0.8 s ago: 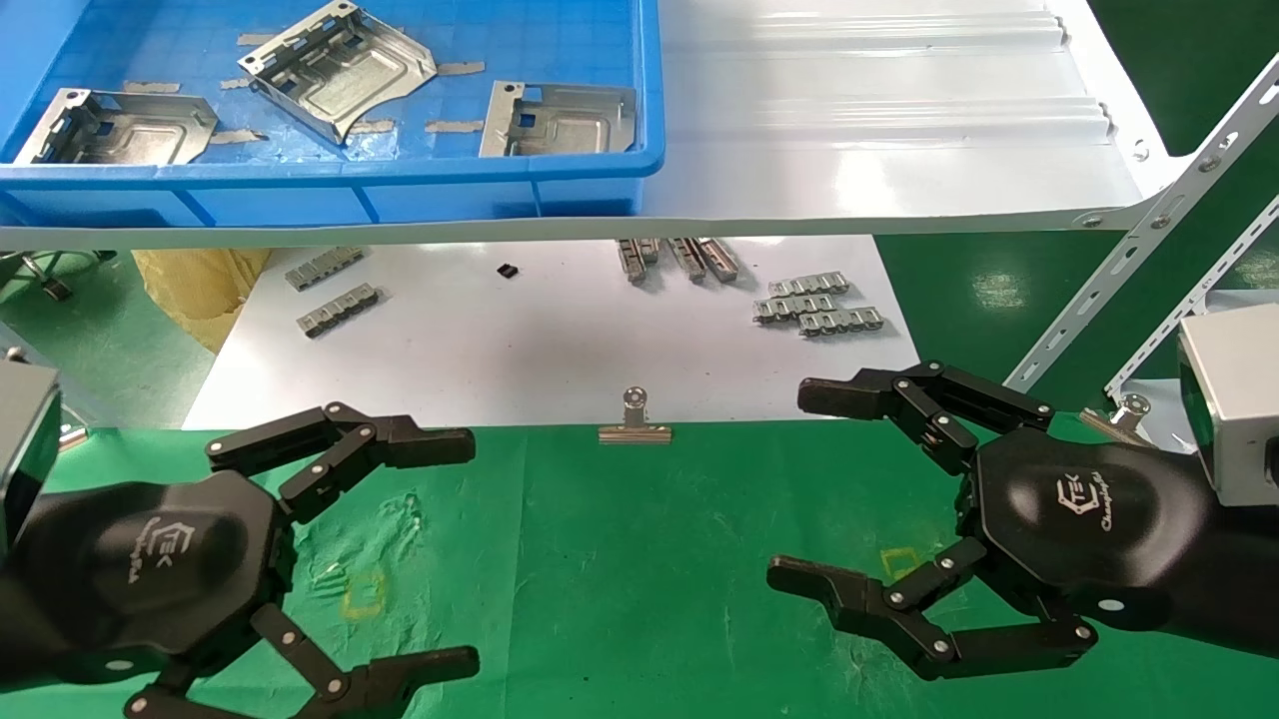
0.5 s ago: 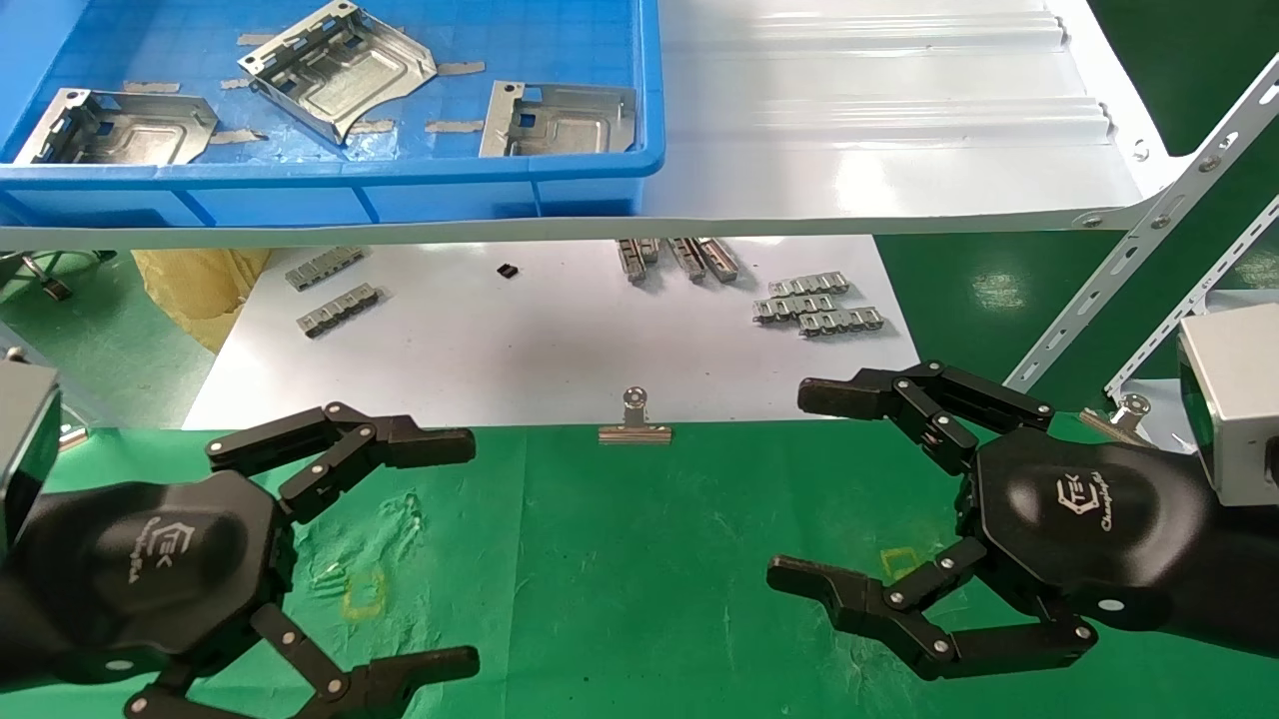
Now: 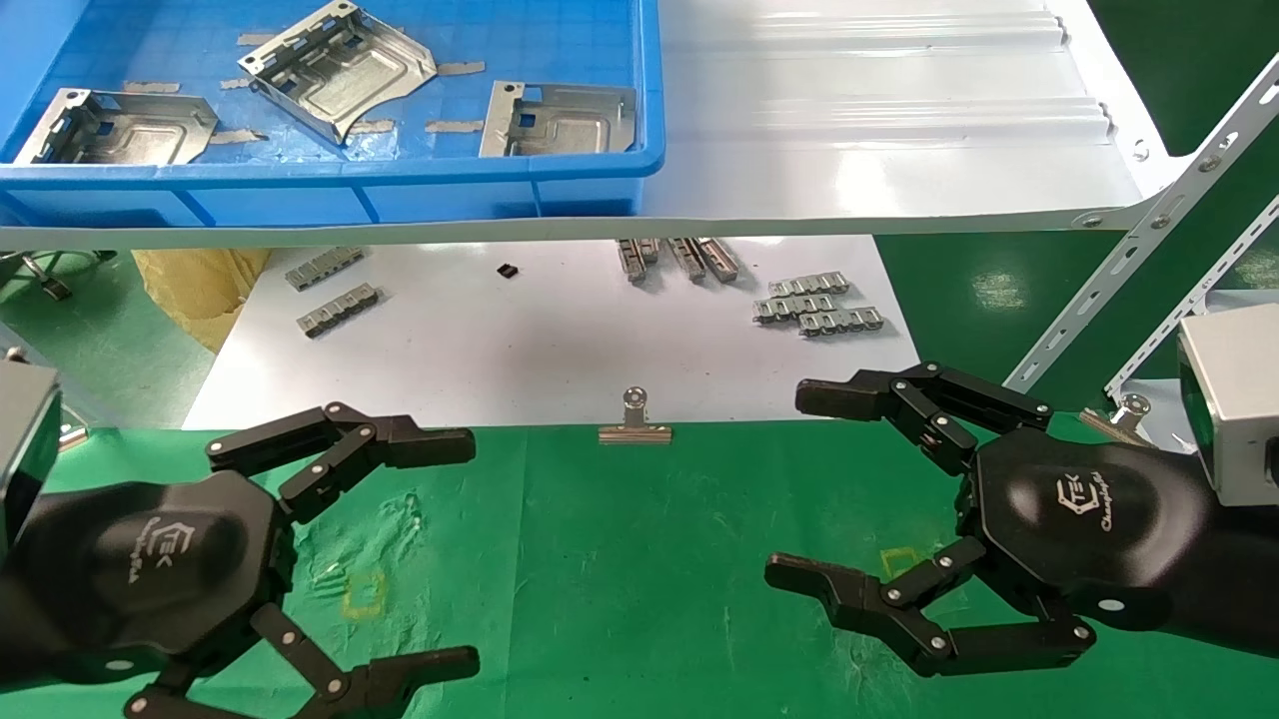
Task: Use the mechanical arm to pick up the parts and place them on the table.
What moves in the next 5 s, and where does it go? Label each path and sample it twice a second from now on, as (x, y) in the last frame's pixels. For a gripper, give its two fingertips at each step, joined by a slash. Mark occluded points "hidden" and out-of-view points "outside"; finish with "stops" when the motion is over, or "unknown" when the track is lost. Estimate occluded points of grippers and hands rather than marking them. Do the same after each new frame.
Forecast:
stamped metal bracket: (342, 72) (342, 72) (342, 72) (342, 72) (342, 72) (342, 72) (342, 72) (342, 72) (362, 42) (436, 87) (425, 272)
robot's left gripper: (472, 634)/(467, 455) (472, 634)/(467, 455) (472, 634)/(467, 455) (472, 628)/(467, 451) (471, 271)/(430, 151) outside (345, 34)/outside (313, 45)/(264, 11) outside (418, 1)/outside (402, 221)/(398, 204)
robot's right gripper: (781, 561)/(797, 389) (768, 538)/(783, 402) (755, 493)/(762, 433) (754, 469)/(756, 454) (754, 466)/(755, 457) (754, 467)/(756, 456) (754, 489)/(761, 437) (765, 530)/(779, 406) (780, 559)/(796, 389) stops

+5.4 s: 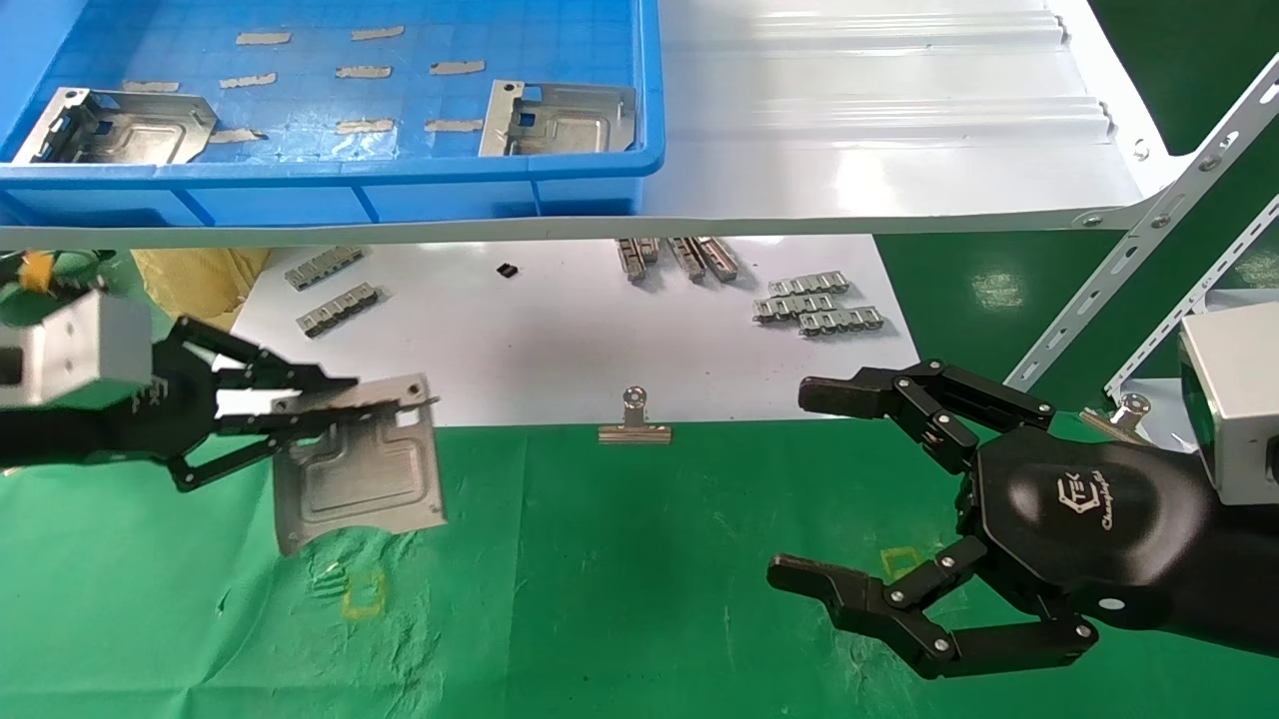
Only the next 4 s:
stamped metal bracket: (358, 461) (361, 508) (364, 555) (366, 583) stops
robot's left gripper: (362, 401)/(360, 387) (366, 508)/(366, 494) (372, 524)/(373, 506) (386, 510)/(380, 467) (389, 519)/(375, 444) (416, 508)/(397, 415) (440, 505)/(420, 399) (459, 539)/(443, 407) (472, 634)/(468, 456)

